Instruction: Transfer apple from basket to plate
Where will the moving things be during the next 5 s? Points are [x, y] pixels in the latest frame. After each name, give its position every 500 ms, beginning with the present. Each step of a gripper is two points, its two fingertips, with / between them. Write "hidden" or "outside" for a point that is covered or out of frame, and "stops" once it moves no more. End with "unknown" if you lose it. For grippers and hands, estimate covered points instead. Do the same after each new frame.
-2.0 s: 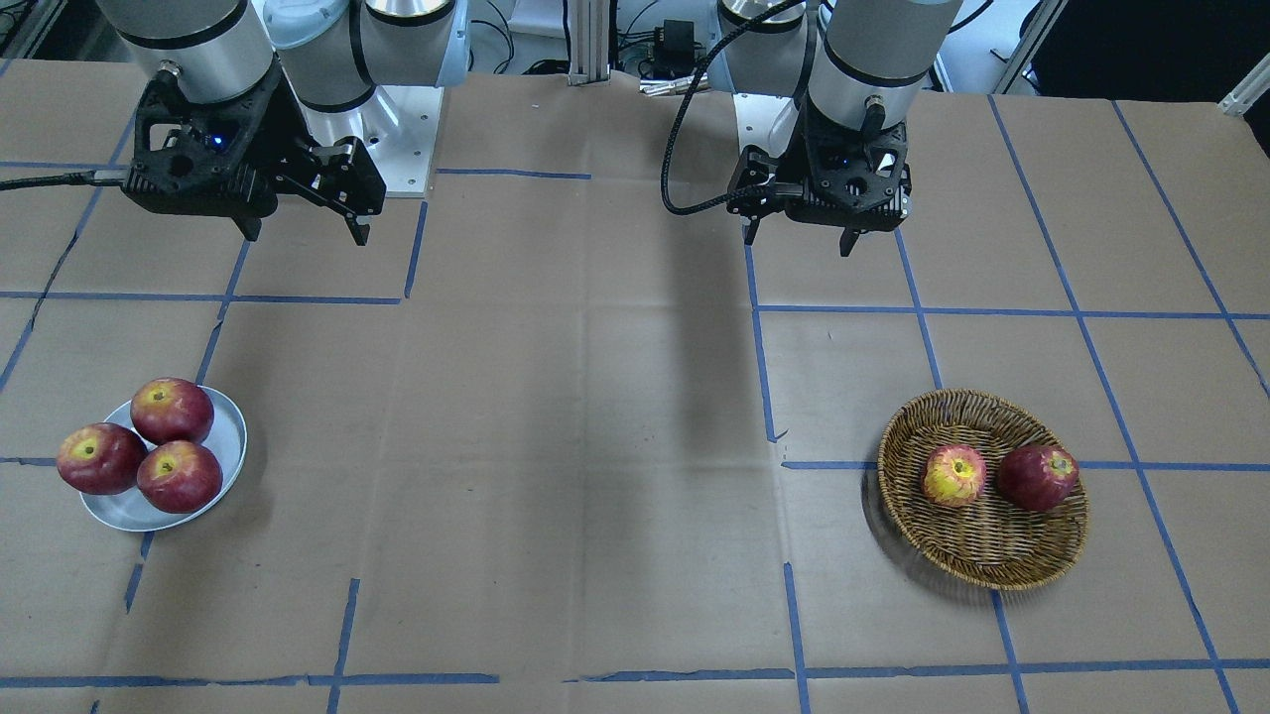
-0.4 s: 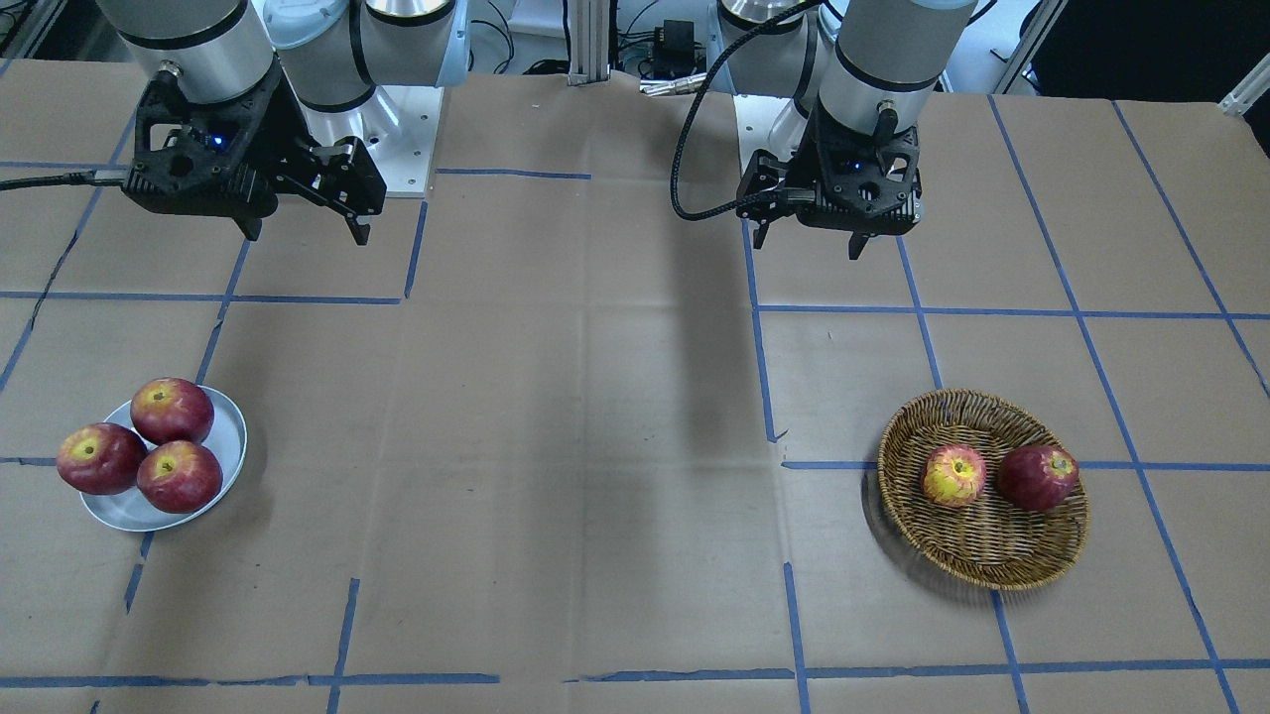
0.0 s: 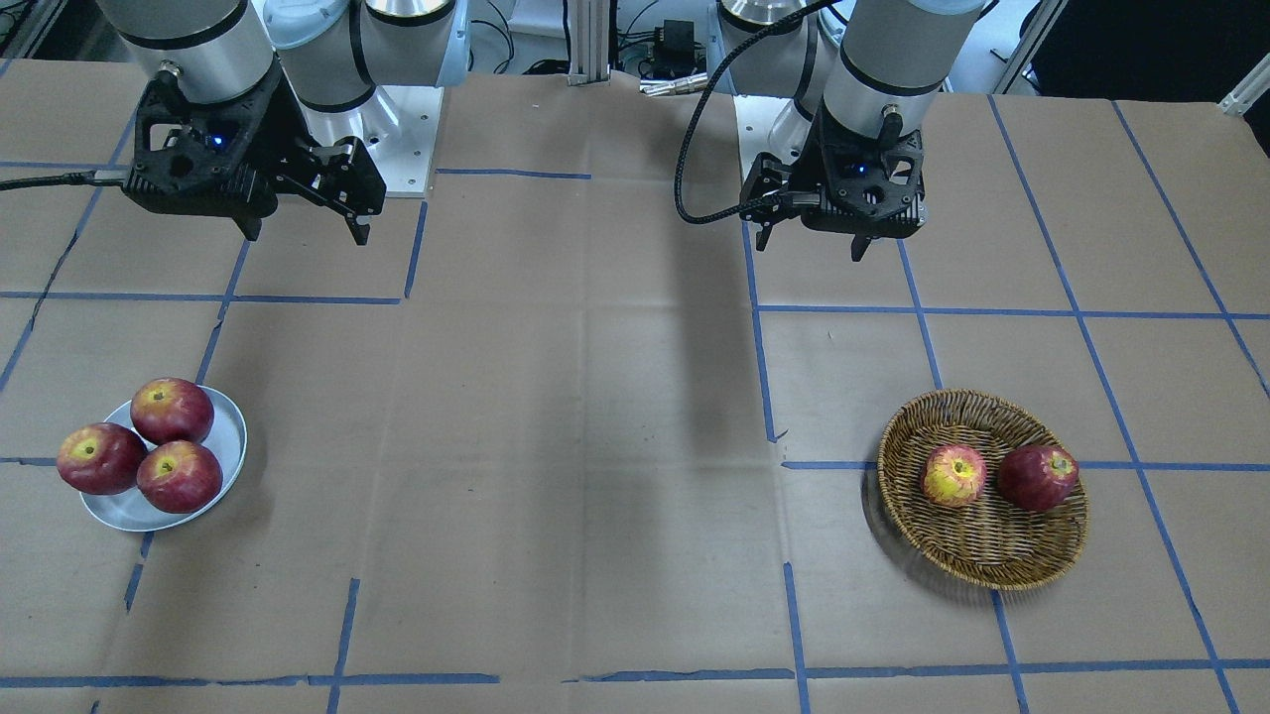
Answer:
yellow-red apple: [955, 474] [955, 474] [955, 474] [955, 474] [954, 474] [951, 474] [949, 474] [797, 452] [619, 434] [594, 444] [581, 456]
robot's left gripper: [850, 255]/[763, 245] [916, 295]/[832, 276] [989, 410]/[911, 386] [989, 475]/[916, 450] [978, 486]/[908, 460] [975, 489]/[910, 466] [958, 481]/[915, 470] [810, 443]/[764, 440] [641, 435]/[598, 437] [595, 458]/[554, 459] [598, 460]/[547, 462]

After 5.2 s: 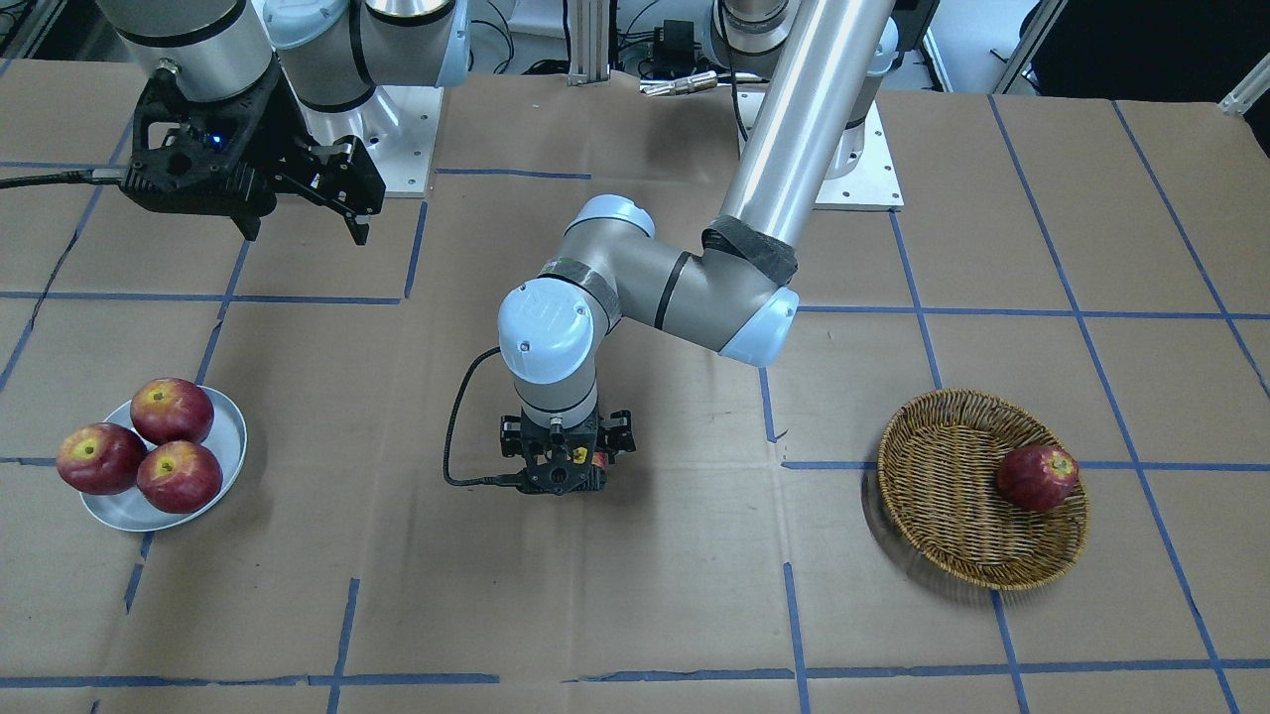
yellow-red apple: [575, 460] [575, 460] [575, 460] [575, 460] [575, 460] [575, 460] [575, 460] [574, 459] [569, 456] [520, 444] [378, 418]
robot's left gripper: [606, 457]/[537, 459] [619, 437]/[541, 439] [740, 338]/[651, 331] [857, 225]/[763, 211] [881, 194]/[789, 182] [915, 201]/[823, 191] [911, 201]/[819, 190] [910, 195]/[818, 184] [912, 166]/[821, 155] [914, 152]/[822, 141] [902, 165]/[813, 154]
robot's right gripper: [359, 237]/[260, 233] [359, 238]/[261, 233] [359, 241]/[260, 237] [396, 285]/[299, 280] [517, 350]/[428, 343] [604, 405]/[523, 399] [618, 446]/[544, 441] [611, 464]/[540, 458] [597, 467]/[549, 462] [574, 443]/[526, 439] [413, 415]/[358, 414]

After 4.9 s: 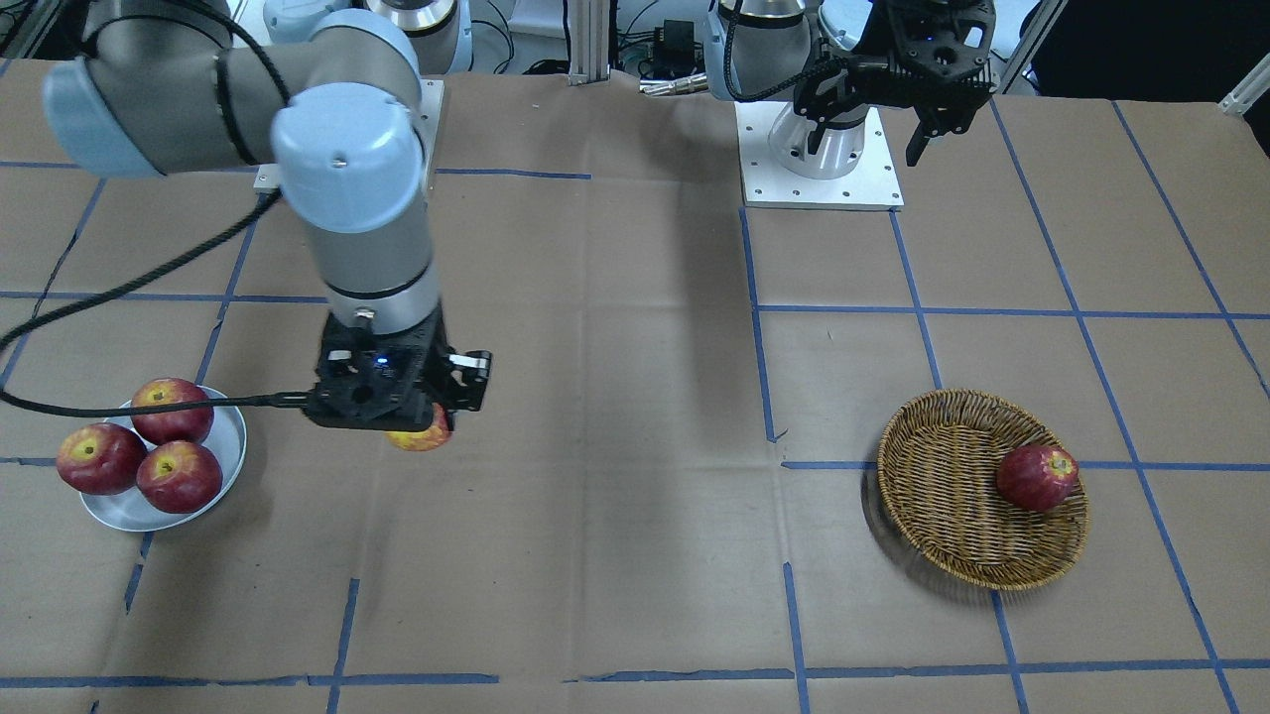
yellow-red apple: [419, 422] [219, 399] [118, 401] [95, 423] [95, 436] [107, 436] [119, 436] [122, 432] stops
robot's left gripper: [904, 161]/[814, 150] [899, 178]/[811, 166] [907, 207]/[815, 191] [910, 214]/[817, 197] [911, 213]/[818, 197] [908, 209]/[816, 193] [908, 213]/[815, 198] stops
robot's right gripper: [456, 421]/[402, 418] [246, 393]/[189, 398] [135, 391]/[80, 400] [136, 418]/[84, 428] [138, 434]/[86, 444] [145, 442]/[94, 451] [152, 436]/[73, 450] [146, 423]/[50, 442] [205, 357]/[103, 371] [330, 265]/[230, 269] [348, 250]/[249, 252]

